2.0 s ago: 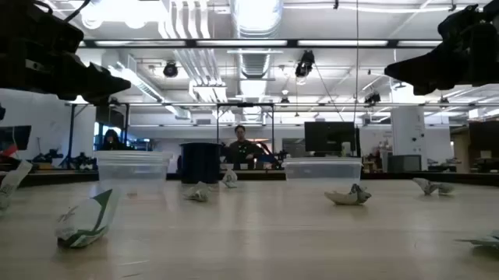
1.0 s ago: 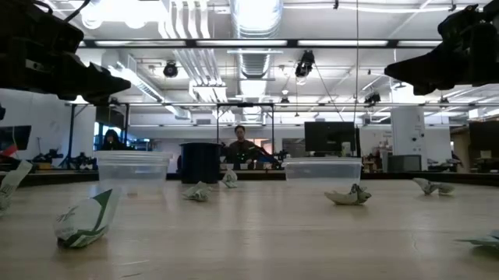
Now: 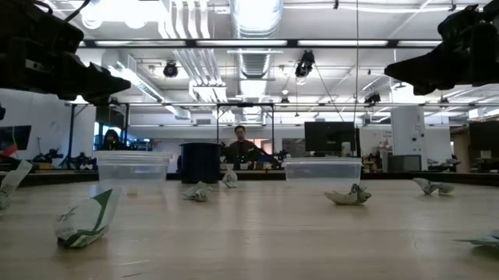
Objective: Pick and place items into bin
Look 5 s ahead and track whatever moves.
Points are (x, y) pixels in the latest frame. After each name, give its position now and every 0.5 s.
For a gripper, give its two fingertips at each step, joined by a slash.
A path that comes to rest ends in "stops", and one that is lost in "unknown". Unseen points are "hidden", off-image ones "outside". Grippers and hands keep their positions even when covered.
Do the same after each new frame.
robot's left gripper: (124, 93)/(119, 92) (124, 93)/(119, 92) (127, 77)/(122, 75) (121, 16)/(117, 12) outside outside outside outside outside outside (134, 2)/outside
robot's right gripper: (387, 71)/(385, 72) (387, 71)/(385, 72) (386, 61)/(385, 65) (386, 59)/(385, 62) (394, 27)/(390, 31) (372, 18)/(369, 21) (359, 75)/(357, 75) (402, 111)/(400, 109) (432, 146)/(424, 142) (441, 175)/(428, 166) (439, 187)/(428, 179)

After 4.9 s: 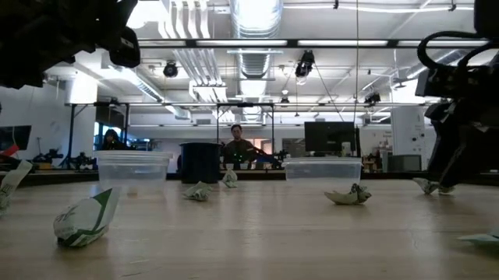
crumpled paper scrap: (434, 187) (434, 187) (433, 187) (406, 166) (352, 134) (342, 136) (332, 138) (326, 165) (325, 175) stops
robot's left gripper: (133, 1)/outside (134, 2)/outside (134, 2)/outside (134, 2)/outside (133, 1)/outside (133, 1)/outside (133, 1)/outside (133, 1)/outside (142, 2)/outside (149, 1)/outside (113, 77)/(100, 71)
robot's right gripper: (441, 185)/(429, 176) (442, 193)/(432, 187) (437, 192)/(433, 190) (407, 169)/(407, 169) (352, 137)/(352, 137) (330, 140)/(330, 140) (329, 142)/(329, 142) (325, 142)/(326, 140) (319, 119)/(319, 117) (328, 104)/(327, 103) (340, 117)/(338, 116)

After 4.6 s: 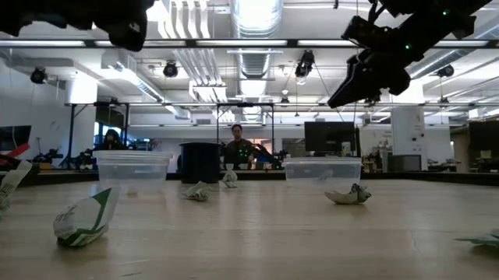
crumpled paper scrap: (9, 187) (9, 187) (9, 187) (9, 187) (9, 187) (9, 187) (9, 187) (9, 187) (28, 171) (100, 120) (125, 131)
robot's left gripper: (149, 8)/(141, 1) (90, 77)/(75, 68) (33, 131)/(12, 125) (30, 143)/(9, 138) (39, 143)/(0, 133) (37, 149)/outside (37, 176)/outside (19, 180)/(1, 179) (19, 172)/(18, 172) (109, 106)/(109, 106) (128, 123)/(128, 123)
robot's right gripper: (330, 107)/(329, 106) (341, 117)/(340, 115) (338, 111)/(337, 110) stops

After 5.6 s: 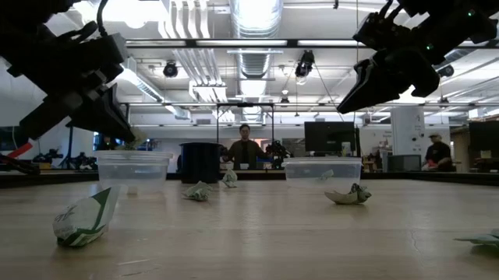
crumpled paper scrap: (131, 142) (125, 183) stops
crumpled paper scrap: (349, 195) (349, 195) (349, 195) (349, 195) (349, 195) (348, 195) (346, 170) (344, 146) (338, 119) (325, 122) (324, 138)
robot's left gripper: (129, 135)/(129, 135) (136, 129)/(133, 133) (156, 97)/(154, 101) (159, 91)/(158, 94) stops
robot's right gripper: (340, 112)/(339, 111) (341, 113)/(340, 113) (366, 106)/(361, 107) (372, 137)/(367, 137) (375, 155)/(357, 156) (370, 191)/(350, 187) (367, 199)/(356, 196) (358, 185)/(358, 185) (342, 115)/(342, 115) (327, 125)/(327, 125) (329, 149)/(329, 149)

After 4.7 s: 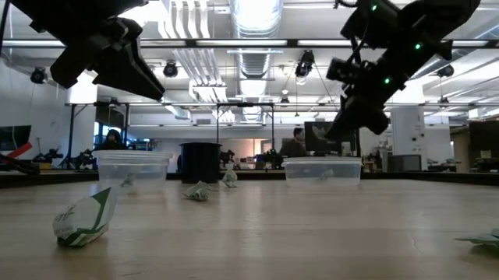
crumpled paper scrap: (324, 135) (323, 139) (324, 151) (328, 179) stops
crumpled paper scrap: (198, 192) (198, 192) (198, 192) (198, 192) (198, 192) (198, 192) (198, 192) (198, 192) (197, 193) (210, 182) (211, 134)
robot's left gripper: (159, 91)/(157, 94) (159, 91)/(158, 94) (159, 91)/(158, 94) (157, 95)/(155, 98) (175, 81)/(169, 82) (195, 144)/(190, 145) (199, 166)/(194, 167) (199, 168)/(194, 170) (198, 184)/(193, 186) (198, 180)/(198, 180) (206, 131)/(206, 131)
robot's right gripper: (327, 138)/(327, 138) (326, 145)/(326, 145) (326, 145)/(326, 144) (321, 127)/(321, 124) (326, 84)/(325, 83) (336, 77)/(334, 76) (337, 79)/(335, 78) (338, 80)/(336, 79) (338, 80)/(336, 79) (339, 81)/(337, 80) (341, 86)/(339, 85)

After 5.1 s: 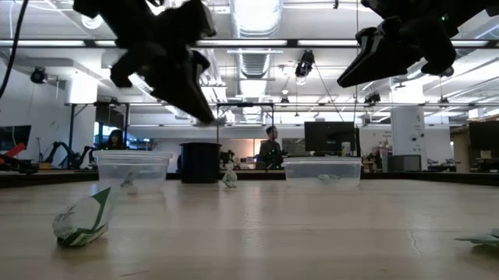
crumpled paper scrap: (211, 122) (176, 125) (145, 145) (143, 147) (148, 176) (149, 182) stops
robot's left gripper: (205, 117)/(205, 117) (172, 120)/(172, 120) (143, 137)/(143, 137) (142, 139)/(141, 139) (144, 133)/(141, 136) (144, 91)/(142, 91) (133, 67)/(131, 68) (126, 72)/(124, 73) (122, 77)/(120, 78) stops
robot's right gripper: (341, 86)/(339, 85) (341, 86)/(339, 85) (341, 85)/(339, 84) (340, 85)/(339, 84) (340, 83)/(338, 83) (309, 89)/(306, 88) (250, 100)/(249, 99) (228, 121)/(227, 121) (225, 151)/(222, 148) (232, 171)/(229, 168) (231, 170)/(229, 167)

